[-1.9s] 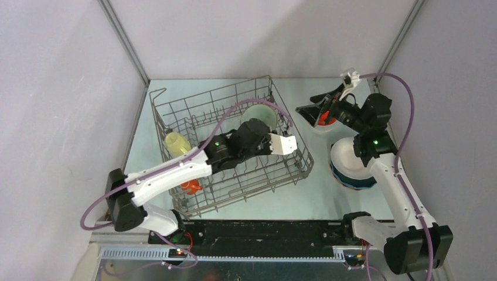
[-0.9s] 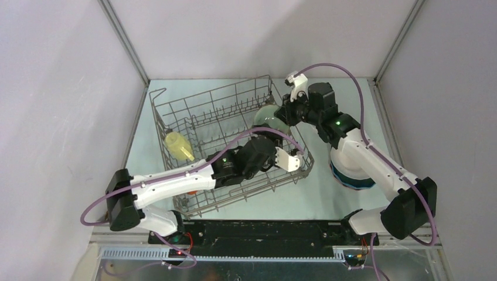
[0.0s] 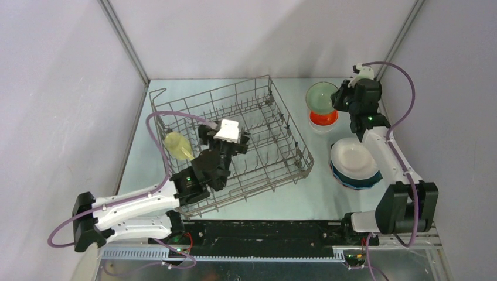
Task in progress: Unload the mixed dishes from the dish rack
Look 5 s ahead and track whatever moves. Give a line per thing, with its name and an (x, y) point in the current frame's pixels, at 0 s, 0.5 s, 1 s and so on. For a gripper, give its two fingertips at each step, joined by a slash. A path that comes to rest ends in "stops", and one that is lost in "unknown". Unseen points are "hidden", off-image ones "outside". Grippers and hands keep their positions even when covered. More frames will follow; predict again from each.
pale green bowl: (322, 98) (322, 99) (321, 106) (320, 111) stops
robot's left gripper: (214, 121)/(242, 126) (192, 138)/(218, 136) (195, 142)/(221, 140) (193, 143)/(219, 141) (192, 143)/(218, 140) (192, 142)/(218, 140) (192, 144)/(218, 141) (192, 144)/(217, 140) (189, 141)/(213, 133) (180, 153)/(200, 141) (178, 156)/(194, 144)
robot's right gripper: (333, 96)/(334, 96) (333, 97)/(334, 97) (330, 100)/(332, 100) (329, 105)/(330, 104) (329, 103)/(334, 101) (320, 106)/(340, 98) (322, 98)/(343, 92) (325, 90)/(348, 86) (322, 92)/(344, 87) stops

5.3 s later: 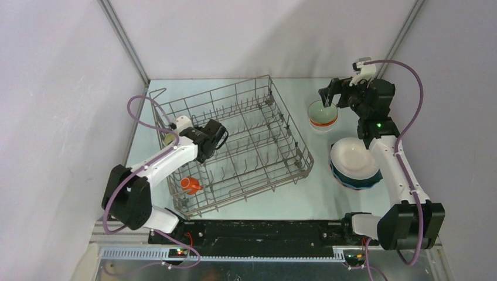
yellow mug: (179, 146) (179, 146) (178, 146) (176, 146) (175, 146) (174, 147) (174, 146) (175, 141) (181, 131) (200, 124) (216, 117)
robot's left gripper: (180, 158)/(195, 146) (182, 162)/(196, 151) (185, 163)/(196, 151) (181, 162)/(191, 150) (179, 159)/(187, 148) (182, 157)/(183, 154) (181, 158)/(182, 156) (184, 152)/(185, 151) (185, 144)/(186, 143) (206, 138)/(207, 137) (219, 130)/(220, 130)
robot's right gripper: (320, 90)/(342, 85) (320, 90)/(342, 86) (320, 89)/(342, 85) (319, 90)/(341, 86) (319, 89)/(341, 85) (319, 89)/(341, 85) (320, 89)/(341, 85) (320, 89)/(341, 85) (318, 90)/(339, 86) (297, 101)/(310, 90) (257, 120)/(261, 108)

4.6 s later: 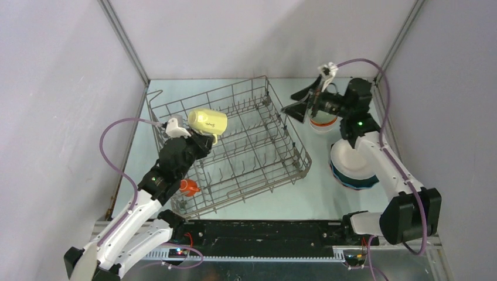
yellow mug: (207, 123) (219, 115) (225, 113) (228, 116) (272, 105) (329, 128) (329, 139) (326, 142) (323, 143) stops
robot's left gripper: (211, 137)/(212, 136) (223, 130)/(224, 129) (231, 129)/(232, 129) (235, 130)/(235, 130) (216, 130)/(229, 130) (197, 137)/(215, 131) (188, 142)/(208, 134) (186, 142)/(206, 134) (184, 145)/(204, 136) (182, 147)/(202, 138) (181, 149)/(201, 139)
robot's right gripper: (282, 109)/(291, 96) (250, 122)/(253, 111) (233, 129)/(237, 117) (230, 122)/(230, 121) (266, 109)/(267, 108) (323, 120)/(325, 120) (324, 135)/(326, 135) (318, 139)/(319, 139) (314, 143)/(316, 143) (313, 143)/(316, 143) (310, 140)/(320, 140)

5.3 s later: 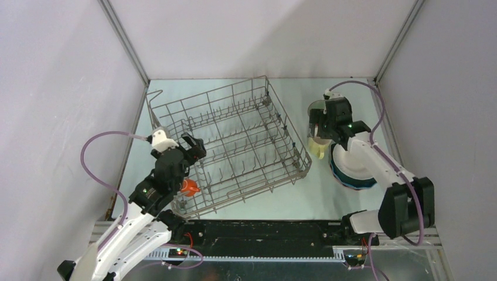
robot's left gripper: (181, 149)/(200, 139) (181, 150)/(202, 140) (174, 150)/(194, 138) (153, 157)/(161, 135) (147, 168)/(160, 146) (149, 166)/(161, 151) (161, 158)/(167, 151) (163, 157)/(169, 150) stops
robot's right gripper: (310, 131)/(330, 132) (310, 119)/(333, 120) (253, 134)/(268, 118) (204, 168)/(209, 150) (197, 179)/(201, 160) (197, 186)/(198, 168) (187, 185)/(187, 167) (193, 195)/(191, 179) (191, 192)/(190, 174) (190, 192)/(187, 173) (190, 185)/(188, 171)

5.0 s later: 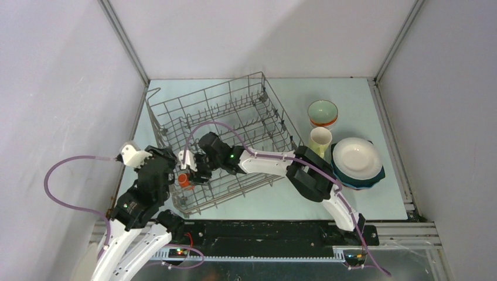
small orange cup: (186, 181) (185, 176) (184, 177) (187, 179) (186, 181) (186, 181) (186, 180) (188, 178) (190, 177) (191, 177) (192, 172)
robot's left gripper: (165, 154)/(171, 148) (165, 154)/(171, 148) (165, 155)/(171, 148) (169, 155)/(175, 148) (169, 155)/(175, 149) (169, 155)/(175, 149) (167, 154)/(172, 148) (173, 152)/(173, 152) (176, 152)/(176, 152) stops
robot's right gripper: (190, 186)/(188, 172) (190, 175)/(190, 173) (191, 175)/(190, 173) (190, 177)/(190, 175) (194, 182)/(194, 182) (194, 187)/(195, 174) (182, 176)/(182, 161) (190, 176)/(187, 163) (194, 177)/(192, 168) (190, 169)/(190, 169) (194, 170)/(194, 170)

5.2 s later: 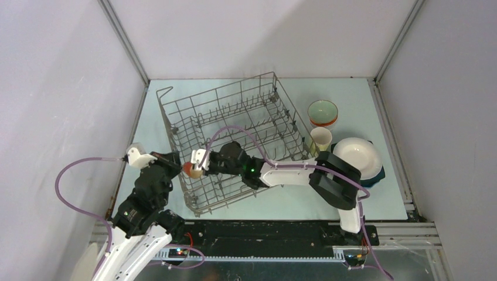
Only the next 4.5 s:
small orange cup: (193, 170) (205, 145) (236, 121) (270, 118) (286, 121) (279, 129) (290, 149) (301, 165) (309, 174) (310, 175)
wire dish rack: (236, 142) (236, 142) (235, 141) (219, 135) (204, 131) stops
robot's left gripper: (178, 151)/(178, 151) (177, 151)/(177, 151) (174, 149)/(174, 149) (167, 147)/(167, 147) (151, 153)/(154, 150) (144, 155)/(161, 138) (184, 127)/(204, 122) (192, 128)/(213, 126) (186, 129)/(208, 126) (184, 130)/(206, 127)
robot's right gripper: (195, 161)/(195, 161) (205, 135)/(205, 135) (245, 115)/(245, 115) (286, 117)/(286, 117) (296, 119)/(296, 119) (288, 126)/(288, 126) (298, 142)/(298, 142) (309, 170)/(309, 170) (315, 174)/(317, 174) (306, 164)/(327, 166)

